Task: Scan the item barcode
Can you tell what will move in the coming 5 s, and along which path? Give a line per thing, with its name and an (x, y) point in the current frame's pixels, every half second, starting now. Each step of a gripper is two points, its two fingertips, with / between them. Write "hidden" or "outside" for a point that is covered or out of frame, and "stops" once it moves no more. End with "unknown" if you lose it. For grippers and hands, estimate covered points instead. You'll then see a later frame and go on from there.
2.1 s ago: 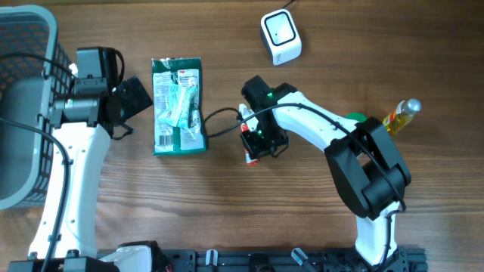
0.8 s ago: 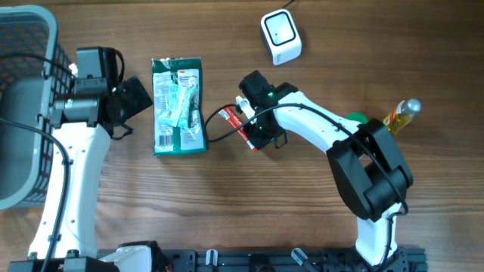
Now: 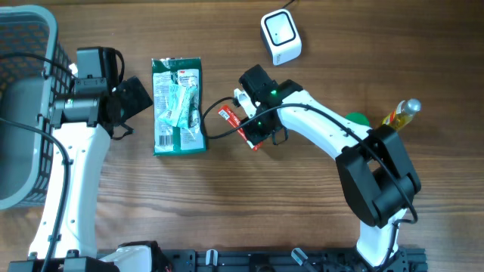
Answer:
red stick sachet: (239, 128) (240, 128) (241, 128) (244, 125) (242, 111) (241, 108) (241, 108) (241, 108) (246, 91) (259, 36) (303, 15)
robot's right gripper: (248, 137)/(259, 130) (250, 140)/(259, 134) (253, 142)/(259, 139) (256, 139)/(256, 139) (253, 127)/(254, 126) (254, 126)/(254, 125) (253, 125)/(254, 125) (253, 125)/(254, 125) (260, 112)/(260, 111) (281, 48)/(281, 48) (321, 20)/(321, 19)

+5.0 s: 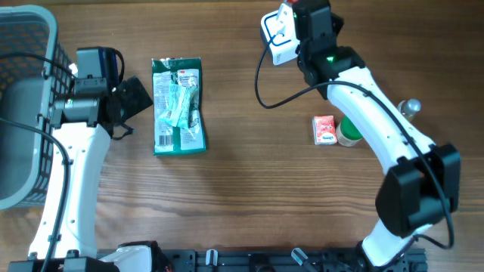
red stick sachet: (303, 15) (293, 18) (299, 27) (293, 32) (288, 43) (300, 29) (305, 34) (292, 56) (292, 99) (298, 131) (298, 131)
robot's right gripper: (321, 20)/(321, 19) (314, 28)/(314, 28) (315, 39)/(315, 39) (308, 44)/(308, 43) (305, 53)/(305, 53) (318, 38)/(318, 38) (323, 44)/(323, 44) (313, 59)/(313, 59) (300, 121)/(300, 121) (295, 147)/(311, 143) (288, 118)/(289, 118)

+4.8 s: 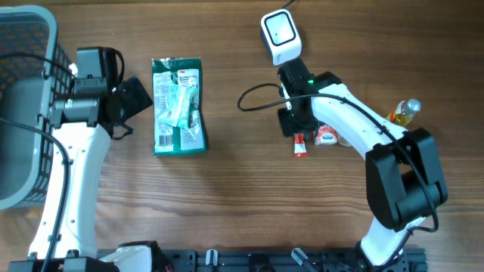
red stick sachet: (298, 131) (298, 131) (303, 132) (308, 133) stops
robot's right gripper: (287, 128)/(298, 126) (289, 117)/(289, 117) (295, 140)/(299, 139) (271, 112)/(287, 110) (217, 107)/(238, 104) (181, 132)/(211, 120) (182, 130)/(211, 119) (184, 116)/(214, 108) (184, 113)/(204, 109) (179, 111)/(195, 108) (180, 115)/(193, 114)

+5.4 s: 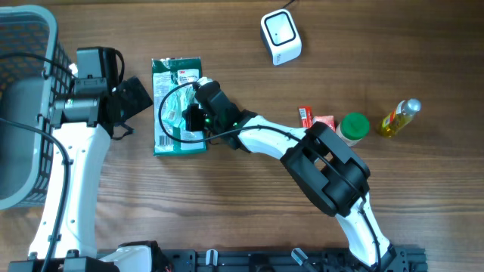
small teal packet: (179, 107) (200, 101) (233, 123) stops
robot's right gripper: (184, 114)/(185, 114) (209, 108)/(209, 108) (233, 128)/(247, 128) (249, 110)/(249, 110) (236, 121)/(237, 121) (233, 133)/(233, 133) (225, 126)/(225, 126) (222, 135)/(222, 135) (222, 136)/(222, 136) (221, 135)/(221, 135) (227, 111)/(227, 111)

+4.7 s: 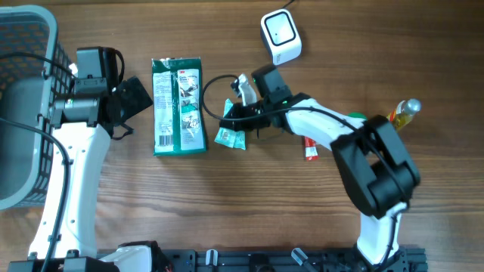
robot's right gripper: (221, 122)/(221, 122) (231, 110)/(231, 110) (235, 115)/(235, 115) (232, 112)/(232, 112) (245, 108)/(246, 108) (250, 115)/(250, 115) (257, 122)/(257, 122) (244, 149)/(247, 149) (239, 161)/(246, 159) (234, 143)/(246, 140) (233, 137)/(247, 133)

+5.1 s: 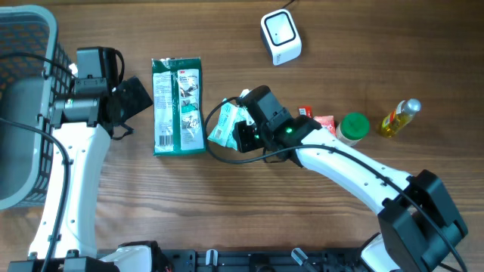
small teal packet: (228, 125) (228, 125) (228, 125) (244, 141) (244, 141) (244, 141) (244, 141) (244, 141) (244, 141) (239, 137) (239, 136)
robot's right gripper: (235, 134)/(244, 131) (225, 110)/(234, 106) (221, 118)/(231, 114) (237, 136)/(248, 133) (248, 131)/(248, 131) (252, 153)/(253, 153) (254, 169)/(255, 169) (235, 159)/(235, 159) (254, 166)/(254, 166) (236, 155)/(236, 155) (218, 148)/(224, 149)

